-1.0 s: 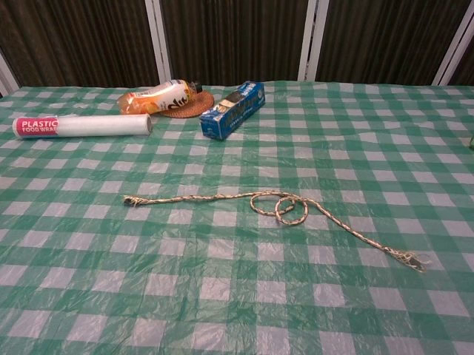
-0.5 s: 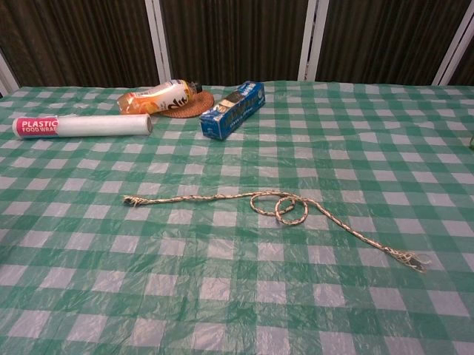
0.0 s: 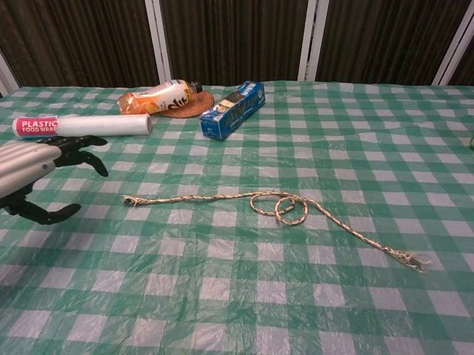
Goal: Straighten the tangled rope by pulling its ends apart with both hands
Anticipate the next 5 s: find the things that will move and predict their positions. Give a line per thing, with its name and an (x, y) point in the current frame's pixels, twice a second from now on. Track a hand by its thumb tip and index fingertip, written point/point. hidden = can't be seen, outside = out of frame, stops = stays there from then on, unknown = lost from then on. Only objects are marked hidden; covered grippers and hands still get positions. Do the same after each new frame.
beige braided rope: (283, 213) (283, 213) (283, 213) (283, 213) (282, 214) (281, 214) (274, 214) (268, 215) (264, 215) stops
left robot hand: (79, 206)/(107, 175) (117, 205)/(133, 186) (135, 207)/(148, 191) (137, 203)/(141, 197) (136, 203)/(139, 198) (131, 199)/(133, 195) (120, 199)/(122, 195) (110, 199)/(112, 195) (104, 199)/(106, 195) stops
right robot hand: outside outside outside outside outside outside outside (434, 251)/(412, 222) (408, 249)/(394, 229) (388, 249)/(380, 239) (387, 250)/(381, 243)

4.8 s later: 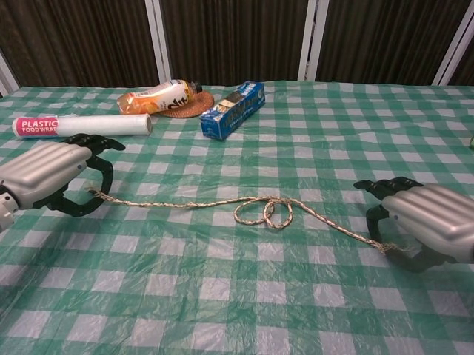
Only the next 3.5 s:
beige braided rope: (263, 216) (263, 215) (262, 209) (274, 200) (272, 193) (271, 193) (272, 215) (272, 216)
left robot hand: (102, 199)/(104, 194) (101, 198)/(103, 193) (83, 186)/(85, 181) (47, 175)/(50, 169) (38, 177)/(41, 172) (33, 183)/(36, 178) (40, 199)/(49, 185) (34, 206)/(64, 157)
right robot hand: (386, 251)/(378, 243) (390, 250)/(386, 243) (424, 214)/(421, 207) outside outside outside outside outside

